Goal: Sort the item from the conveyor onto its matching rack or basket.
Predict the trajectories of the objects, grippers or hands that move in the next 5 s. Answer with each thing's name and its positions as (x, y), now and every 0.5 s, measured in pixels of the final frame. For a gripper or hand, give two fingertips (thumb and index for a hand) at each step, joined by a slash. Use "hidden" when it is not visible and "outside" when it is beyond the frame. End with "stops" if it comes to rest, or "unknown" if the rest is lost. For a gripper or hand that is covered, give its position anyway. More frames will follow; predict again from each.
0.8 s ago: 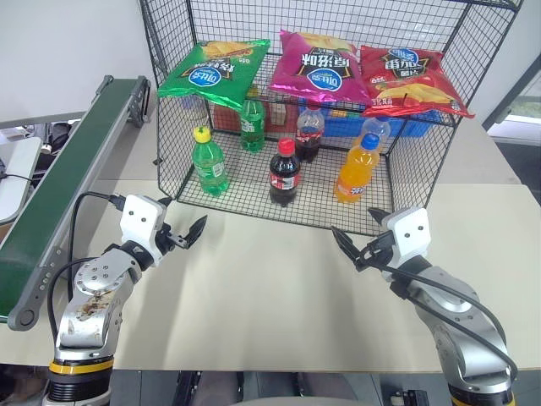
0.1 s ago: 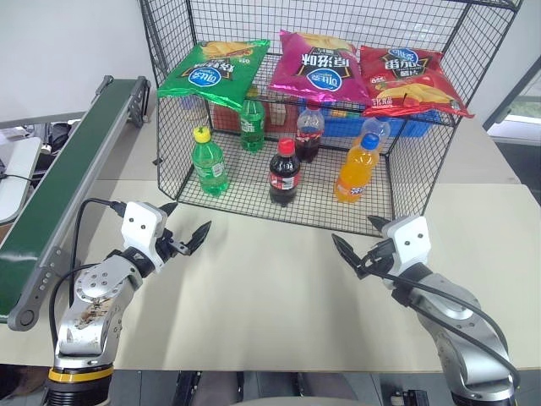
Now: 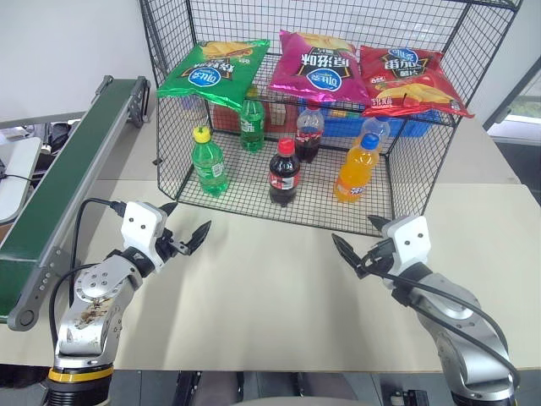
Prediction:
green soda bottle with yellow cap: (210, 163) (210, 163) (160, 121) (110, 78) (84, 86) (63, 111) (41, 138) (24, 166) (65, 176) (144, 176) (213, 165)
left gripper: (178, 202)/(211, 221) (178, 199)/(212, 217) (172, 199)/(207, 216) (167, 199)/(202, 215) (120, 190)/(159, 203) (46, 176)/(90, 183) (2, 166)/(48, 167) (7, 167)/(43, 167) (61, 168)/(89, 173) (148, 169)/(168, 181) (216, 162)/(237, 172)
right gripper: (331, 233)/(367, 216) (332, 226)/(369, 208) (331, 225)/(367, 207) (330, 224)/(365, 207) (299, 211)/(329, 184) (251, 188)/(272, 146) (216, 172)/(233, 120) (216, 163)/(236, 110) (234, 168)/(258, 119) (264, 181)/(293, 141) (279, 192)/(314, 159)
human hand: outside (203, 135)/(223, 138) (150, 90)/(167, 93) (97, 45)/(111, 49) outside outside outside outside outside outside outside

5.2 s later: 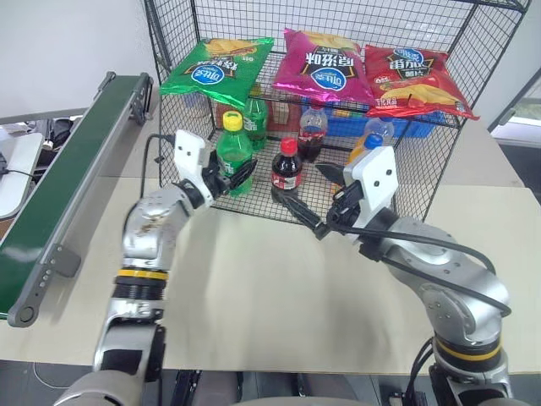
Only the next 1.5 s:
left gripper: (231, 153)/(257, 158) (234, 148)/(261, 151) (227, 147)/(262, 151) (206, 161)/(235, 176)

